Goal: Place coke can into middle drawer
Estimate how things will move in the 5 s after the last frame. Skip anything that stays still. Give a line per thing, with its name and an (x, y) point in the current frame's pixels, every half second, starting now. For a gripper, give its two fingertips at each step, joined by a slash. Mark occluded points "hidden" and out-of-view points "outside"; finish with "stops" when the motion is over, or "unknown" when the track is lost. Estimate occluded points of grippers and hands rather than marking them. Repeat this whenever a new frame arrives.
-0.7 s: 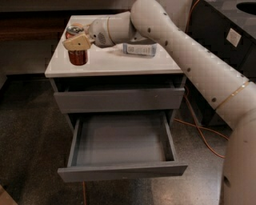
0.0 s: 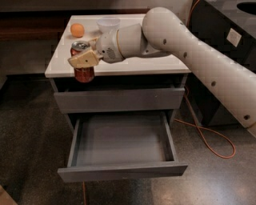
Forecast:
red coke can: (82, 62) (88, 72) (93, 83) (99, 96) (103, 109) (106, 117) (108, 127) (108, 131) (108, 134) (106, 138) (106, 143)
robot gripper: (69, 61)/(76, 44) (75, 73)/(82, 55) (81, 85)/(88, 67) (88, 99)/(93, 81) (94, 113)/(97, 95) (98, 122)/(100, 105) (100, 132)/(101, 116) (101, 136)/(102, 121) (101, 140)/(101, 125) (100, 144)/(101, 129) (101, 148)/(101, 134)

